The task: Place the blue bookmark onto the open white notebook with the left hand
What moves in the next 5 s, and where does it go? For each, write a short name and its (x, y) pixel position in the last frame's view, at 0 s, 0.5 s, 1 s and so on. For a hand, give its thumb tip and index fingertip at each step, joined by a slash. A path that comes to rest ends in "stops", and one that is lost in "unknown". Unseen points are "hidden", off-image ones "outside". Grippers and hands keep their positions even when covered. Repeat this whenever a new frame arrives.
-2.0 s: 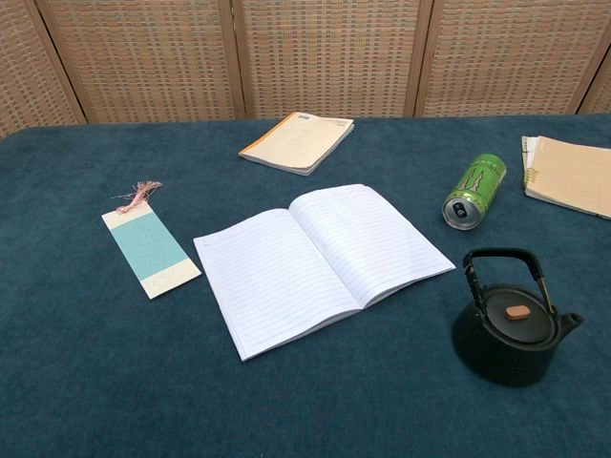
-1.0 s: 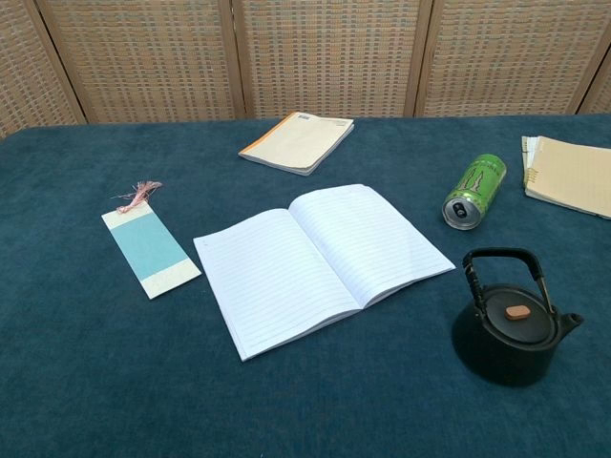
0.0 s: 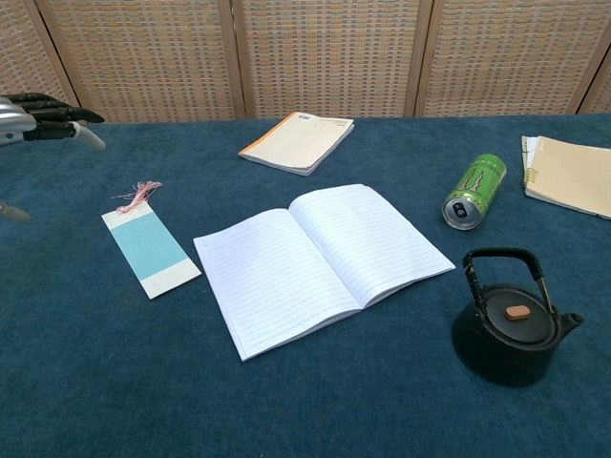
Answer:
blue bookmark with pink tassel: (149, 246) (149, 246) (149, 246) (149, 246) (149, 246) (149, 246) (147, 248) (156, 239) (193, 233) (250, 244) (280, 260)
left robot hand: (30, 219)/(103, 148) (81, 244)/(147, 199) (101, 260)/(166, 220) (116, 261)/(178, 225) (121, 265)/(181, 232) (121, 266)/(177, 236) (123, 264)/(173, 237) (133, 257)/(183, 230) (168, 248)/(220, 222) (225, 257)/(278, 234) (255, 271)/(307, 249)

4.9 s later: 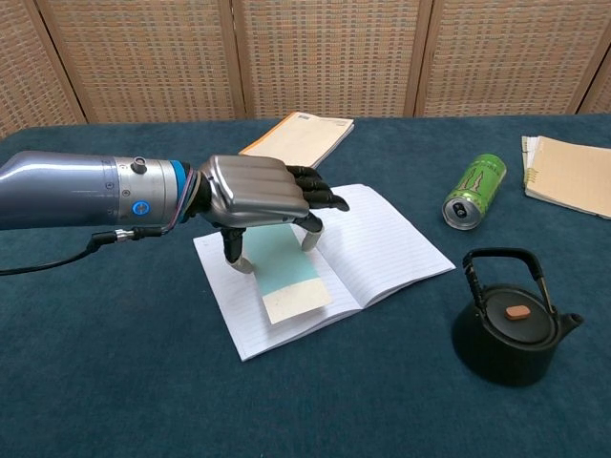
blue bookmark with pink tassel: (278, 260) (288, 260) (297, 259) (305, 260) (305, 260) (305, 260) (305, 260) (305, 261) (301, 266) stops
left robot hand: (253, 271)/(305, 249) (262, 272)/(313, 250) (269, 270)/(320, 249) (275, 269)/(333, 246) (274, 242)/(336, 231) (264, 229)/(320, 245) (262, 239)/(311, 260) (266, 243)/(311, 262) (264, 246)/(307, 267) (264, 249)/(307, 270) (266, 234)/(312, 253)

